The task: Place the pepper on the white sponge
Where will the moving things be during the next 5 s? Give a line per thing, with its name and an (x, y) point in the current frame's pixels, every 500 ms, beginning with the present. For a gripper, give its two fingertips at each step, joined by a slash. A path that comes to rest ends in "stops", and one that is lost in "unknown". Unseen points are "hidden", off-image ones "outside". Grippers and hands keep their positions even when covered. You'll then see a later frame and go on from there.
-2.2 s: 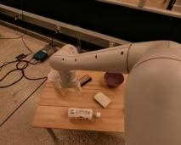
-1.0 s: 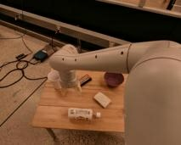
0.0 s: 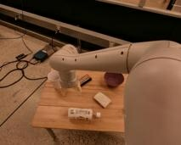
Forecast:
robot's right gripper: (63, 96)/(81, 94) (63, 96)/(81, 94) (63, 96)/(81, 94) (63, 96)/(81, 94) (63, 96)/(81, 94) (64, 96)/(81, 94) (82, 89)/(99, 90) (97, 88)/(113, 93) (107, 90)/(121, 99) (113, 96)/(126, 106) (118, 103)/(131, 114)

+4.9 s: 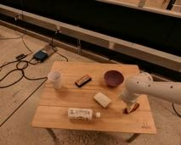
dark red pepper: (132, 108) (132, 108) (132, 107) (132, 108) (131, 107) (127, 102) (115, 99) (105, 96) (102, 94) (102, 95) (102, 96)
robot's right gripper: (117, 102)/(130, 114) (120, 102)/(133, 113) (122, 103)/(135, 114) (124, 103)/(137, 114) (127, 106)/(134, 112) (125, 104)/(126, 105) (110, 100)/(111, 101) (103, 97)/(104, 97) (101, 95)/(102, 96) (101, 96)/(102, 97) (101, 98)/(103, 98)

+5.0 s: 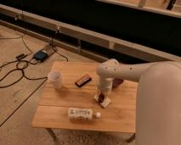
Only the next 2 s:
robot's right gripper: (101, 98)/(103, 98) (97, 98)/(107, 101) (94, 96)/(111, 102) (94, 95)/(111, 101) (95, 92)/(113, 97)

